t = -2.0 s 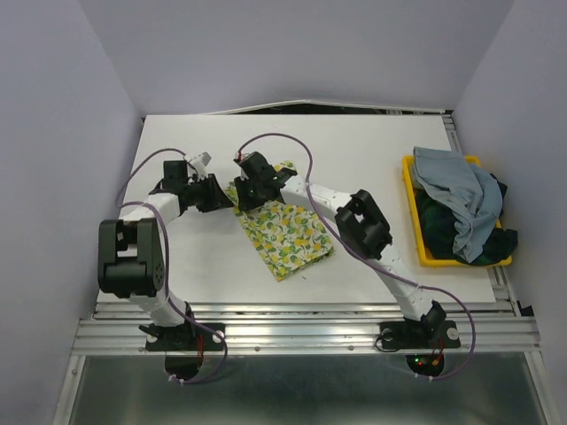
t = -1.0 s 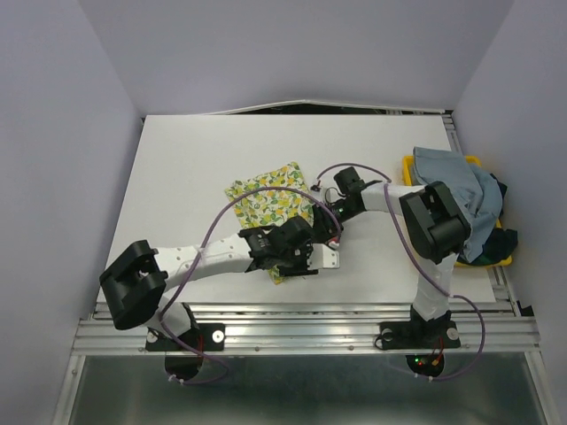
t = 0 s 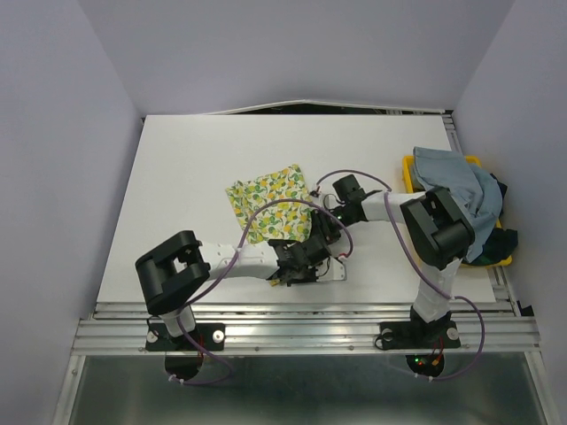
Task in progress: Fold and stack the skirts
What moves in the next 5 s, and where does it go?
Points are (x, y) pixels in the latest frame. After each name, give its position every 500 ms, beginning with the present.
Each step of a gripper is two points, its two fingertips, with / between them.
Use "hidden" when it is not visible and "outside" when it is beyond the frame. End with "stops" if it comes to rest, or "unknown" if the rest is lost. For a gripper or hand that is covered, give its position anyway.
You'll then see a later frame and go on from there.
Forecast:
lemon print skirt: (280, 225) (280, 233) (280, 242) (279, 243) (274, 245) (268, 248) (267, 248) (267, 251) (267, 251) (267, 251) (267, 240)
robot's left gripper: (298, 272)/(298, 273) (291, 281)/(291, 282) (286, 291)/(286, 292) (288, 280)/(288, 281) (285, 243)/(285, 244) (275, 221)/(275, 221) (270, 212)/(271, 219) (260, 188)/(265, 200) (262, 218)/(267, 228) (266, 240)/(269, 245) (259, 204)/(265, 211)
robot's right gripper: (307, 251)/(309, 250) (303, 245)/(310, 241) (277, 192)/(287, 183) (276, 204)/(280, 197) (280, 219)/(282, 216) (279, 227)/(280, 224) (278, 228)/(280, 224) (281, 209)/(285, 203) (275, 197)/(280, 192) (277, 221)/(280, 219) (295, 195)/(308, 192)

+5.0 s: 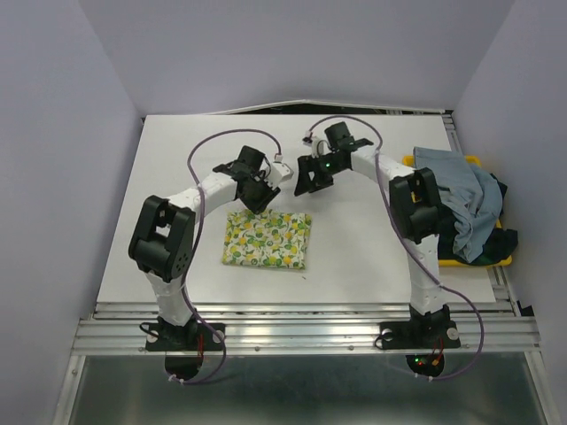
lemon print skirt: (267, 240) (270, 235) (273, 230) (284, 222) (309, 208) (331, 193) (341, 173) (351, 152) (353, 148) stops
robot's left gripper: (259, 204)/(265, 211) (229, 167)/(250, 176) (209, 173)/(232, 178) (206, 175)/(229, 181) (206, 174)/(229, 180) (206, 175)/(229, 180) (205, 174)/(228, 180) (204, 175)/(228, 181) (194, 150)/(223, 159) (196, 163)/(225, 175) (198, 177)/(226, 190)
robot's right gripper: (295, 194)/(308, 192) (299, 181)/(315, 174) (268, 247)/(284, 237) (317, 209)/(331, 198) (323, 180)/(342, 171) (327, 205)/(346, 203) (347, 165)/(365, 163) (351, 156)/(369, 151) (377, 103)/(407, 94) (449, 178)/(479, 173) (419, 196)/(443, 190)

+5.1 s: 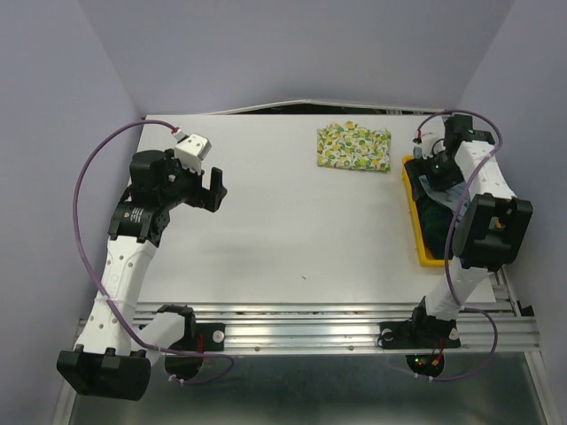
blue denim skirt: (461, 197) (457, 192) (455, 186) (452, 181) (420, 143) (388, 105) (312, 211) (309, 240) (308, 243) stops
robot's left gripper: (198, 177)/(226, 190) (198, 177)/(226, 190) (200, 180)/(227, 192) (199, 180)/(227, 193) (199, 180)/(227, 193) (198, 175)/(226, 186) (185, 176)/(213, 188) (201, 205)/(219, 219) (210, 215)/(226, 221) (214, 222)/(228, 222) (207, 213)/(223, 218)
robot's right gripper: (415, 199)/(440, 191) (442, 185)/(466, 173) (439, 180)/(466, 165) (456, 174)/(463, 170) (487, 102)/(487, 102) (423, 30)/(423, 30) (333, 148)/(333, 148) (345, 211)/(362, 200) (299, 254)/(298, 224) (274, 271)/(266, 246) (265, 232)/(265, 232)

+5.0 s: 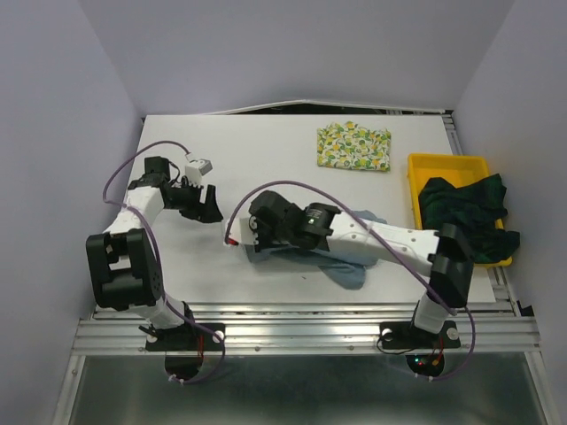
blue denim skirt: (312, 244) (304, 249) (303, 250) (305, 248) (284, 226) (249, 186) (247, 185) (239, 176) (250, 178) (263, 205) (265, 211)
robot's left gripper: (207, 213)/(223, 218) (216, 208)/(224, 229) (217, 218)/(220, 240) (234, 213)/(235, 235) (220, 206)/(220, 206) (173, 146)/(173, 146) (162, 122)/(162, 122) (167, 130)/(167, 130) (181, 174)/(182, 176) (198, 221)/(204, 243) (219, 224)/(229, 243)
robot's right gripper: (265, 232)/(265, 232) (282, 187)/(282, 187) (285, 184)/(285, 184) (286, 181)/(286, 181) (301, 163)/(301, 163) (289, 126)/(289, 126) (288, 131)/(288, 131) (274, 117)/(274, 117) (285, 145)/(286, 141) (307, 236)/(312, 214) (313, 250)/(324, 234)

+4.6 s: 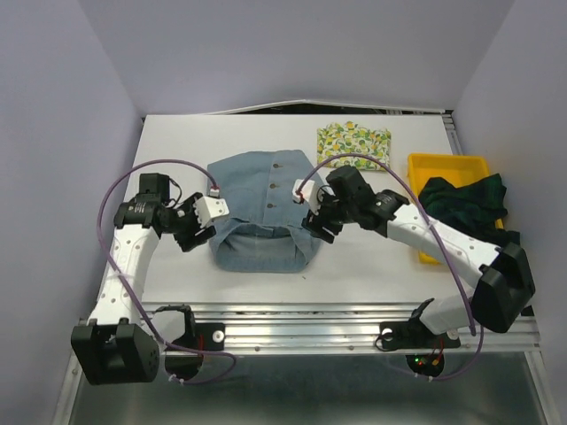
blue denim skirt: (265, 211) (265, 211) (265, 211) (265, 210) (264, 205) (263, 200) (256, 189) (244, 175) (237, 159) (230, 124) (228, 130)
robot's left gripper: (200, 221)/(207, 241) (220, 224)/(231, 243) (200, 214)/(208, 237) (206, 221)/(204, 250) (224, 246)/(219, 263) (207, 229)/(207, 229) (193, 211)/(193, 211) (151, 117)/(151, 117) (144, 111)/(144, 111) (143, 55)/(143, 55) (175, 155)/(175, 155)
robot's right gripper: (311, 235)/(316, 217) (310, 249)/(322, 234) (318, 263)/(323, 235) (305, 264)/(299, 237) (303, 260)/(301, 252) (311, 242)/(311, 242) (309, 205)/(309, 205) (312, 104)/(312, 104) (301, 95)/(301, 95) (277, 51)/(277, 51) (290, 141)/(290, 141)

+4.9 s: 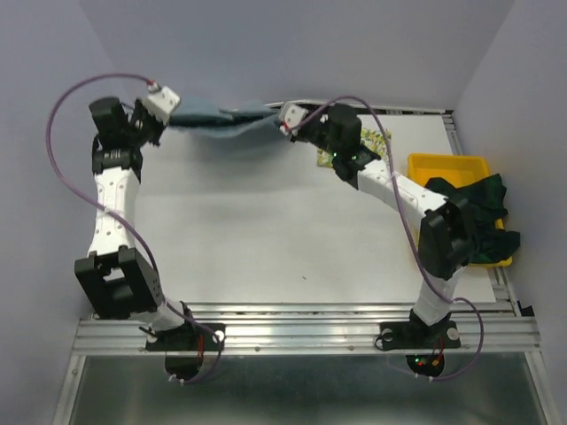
blue denim skirt: (226, 120) (236, 167) (245, 207) (240, 212) (235, 216) (234, 225) (237, 231) (233, 225) (229, 220) (232, 215) (235, 211)
robot's left gripper: (163, 115)/(163, 115) (186, 229)/(186, 229) (169, 220)/(176, 242) (187, 210)/(195, 215) (181, 212)/(185, 213) (169, 177)/(180, 180) (190, 224)/(197, 226) (204, 183)/(209, 184) (197, 158)/(211, 163) (196, 227)/(204, 230) (181, 179)/(191, 182)
robot's right gripper: (287, 110)/(287, 110) (297, 224)/(297, 222) (296, 240)/(296, 221) (292, 213)/(295, 206) (276, 239)/(276, 238) (282, 231)/(283, 229) (301, 230)/(301, 229) (287, 241)/(288, 239) (251, 267)/(253, 262) (275, 219)/(278, 215) (276, 229)/(279, 225)

